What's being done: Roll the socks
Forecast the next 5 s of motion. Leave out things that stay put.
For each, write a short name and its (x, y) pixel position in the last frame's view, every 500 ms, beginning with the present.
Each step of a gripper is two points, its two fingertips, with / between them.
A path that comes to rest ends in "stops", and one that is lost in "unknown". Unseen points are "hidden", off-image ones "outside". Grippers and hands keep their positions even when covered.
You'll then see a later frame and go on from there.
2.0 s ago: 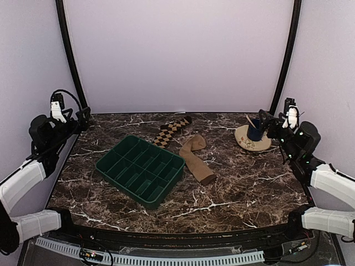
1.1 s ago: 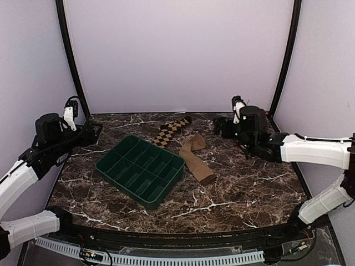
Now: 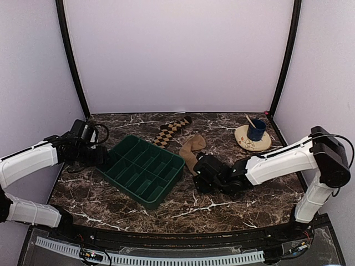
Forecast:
green divided tray: (140, 171) (143, 169) (142, 167) (124, 159) (110, 149) (105, 144) (109, 141) stops
plain brown sock: (196, 160) (196, 160) (196, 160) (196, 160) (196, 160) (196, 160) (196, 160) (194, 160) (185, 167) (166, 183) (160, 188)
robot's left gripper: (97, 160)/(110, 158) (96, 165)/(106, 164) (99, 164)/(102, 164) (81, 162)/(83, 161) (73, 163)/(75, 161) (71, 162)/(72, 160) (76, 158)/(78, 156) (73, 154)/(81, 144) (90, 139)/(101, 131) (103, 144)/(115, 138) (117, 152)/(129, 148)
robot's right gripper: (196, 181)/(213, 174) (192, 183)/(209, 175) (192, 183)/(209, 175) (194, 177)/(211, 169) (191, 175)/(206, 166) (191, 177)/(204, 168) (191, 177)/(202, 170) (190, 178)/(197, 174) (187, 180)/(187, 180) (152, 202)/(157, 199) (160, 168)/(170, 165)

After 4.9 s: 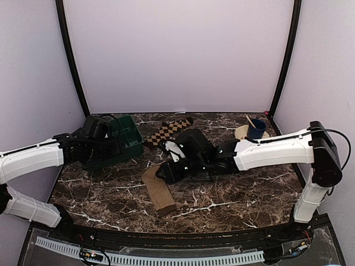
plain brown sock: (160, 188) (160, 188) (160, 188) (160, 188) (160, 188) (161, 186) (169, 179) (171, 182) (168, 188) (164, 194) (162, 196)
robot's left gripper: (113, 150)/(125, 145) (149, 174)/(159, 175) (155, 187)/(164, 188) (150, 196)/(158, 197) (150, 196)/(157, 197) (142, 194)/(150, 194) (136, 178)/(143, 179) (152, 177)/(159, 179) (148, 180)/(155, 181) (142, 181)/(149, 180) (137, 186)/(143, 184)
robot's right gripper: (157, 175)/(166, 171) (176, 166)/(185, 162) (176, 171)/(183, 166) (176, 165)/(180, 162) (172, 165)/(175, 162) (174, 159)/(174, 158) (183, 152)/(183, 152) (194, 172)/(194, 172) (178, 182)/(178, 182) (167, 201)/(167, 200) (157, 204)/(158, 204)

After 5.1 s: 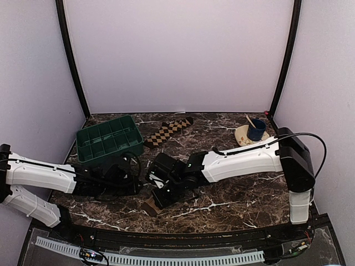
plain brown sock: (161, 196) (161, 197) (161, 197) (162, 197) (163, 197) (164, 197) (164, 197) (164, 197) (160, 198) (157, 200) (155, 202)
robot's left gripper: (137, 186)/(143, 185) (135, 187)/(141, 186) (139, 190)/(147, 189) (149, 196)/(158, 198) (145, 200)/(154, 204) (143, 199)/(153, 204) (143, 205)/(151, 207) (146, 208)/(147, 208) (143, 205)/(144, 206) (141, 204)/(141, 204) (139, 203)/(140, 203)
robot's right gripper: (156, 205)/(157, 205) (148, 210)/(155, 207) (158, 196)/(166, 193) (176, 187)/(184, 183) (175, 181)/(183, 178) (173, 183)/(180, 180) (173, 184)/(180, 180) (172, 184)/(180, 180) (171, 182)/(177, 179) (169, 183)/(172, 182) (167, 189)/(169, 188)

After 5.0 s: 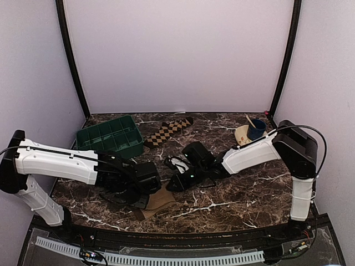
plain brown sock: (155, 202) (154, 204) (152, 205) (152, 205) (154, 203) (156, 201) (158, 199) (171, 193) (183, 189) stops
robot's left gripper: (139, 203)/(140, 203) (136, 207)/(137, 208) (126, 213)/(135, 214) (135, 212)/(136, 212) (135, 216)/(136, 216) (133, 212)/(134, 212) (137, 201)/(138, 201) (154, 188)/(154, 188) (169, 183)/(169, 184) (176, 175)/(176, 176) (182, 169)/(182, 169)
robot's right gripper: (167, 189)/(169, 188) (159, 193)/(162, 192) (158, 197)/(160, 196) (157, 197)/(159, 195) (159, 195)/(160, 195) (161, 195)/(161, 195) (171, 195)/(171, 195) (182, 194)/(182, 194) (196, 193)/(196, 193) (200, 195)/(200, 195) (189, 205)/(190, 205)

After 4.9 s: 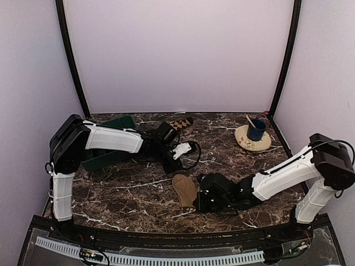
plain brown sock: (185, 191) (185, 191) (185, 192) (185, 192) (185, 192) (185, 192) (185, 192) (184, 192) (184, 191) (181, 193) (177, 195)
robot's left gripper: (181, 168)/(181, 169) (181, 163)/(181, 164) (170, 152)/(172, 153) (173, 188)/(175, 189) (162, 186)/(164, 186) (156, 184)/(158, 184) (156, 183)/(158, 183) (156, 182)/(158, 182) (156, 181)/(157, 181) (156, 183)/(158, 184) (154, 187)/(157, 188)
robot's right gripper: (194, 203)/(194, 203) (182, 201)/(189, 200) (190, 193)/(198, 187) (195, 206)/(203, 193) (196, 213)/(200, 199) (197, 214)/(198, 199) (197, 214)/(196, 201) (194, 211)/(192, 201) (195, 206)/(195, 204) (186, 210)/(186, 210) (181, 208)/(181, 208)

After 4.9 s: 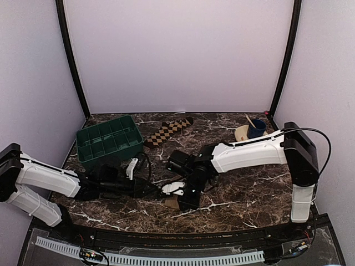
robot's left gripper: (154, 187)/(157, 188) (156, 193)/(158, 194) (158, 198)/(161, 201) (166, 205)/(171, 211) (163, 203)/(170, 210) (166, 200)/(172, 210) (167, 200)/(172, 211) (171, 200)/(173, 208) (171, 205)/(172, 208) (171, 207)/(171, 208) (169, 209)/(170, 210)
robot's right gripper: (182, 209)/(182, 209) (179, 210)/(179, 210) (174, 206)/(174, 206) (174, 205)/(174, 205) (174, 205)/(174, 205) (174, 206)/(174, 206) (174, 206)/(175, 206) (175, 206)/(175, 206) (175, 206)/(175, 206) (174, 205)/(175, 204) (176, 200)/(178, 199)

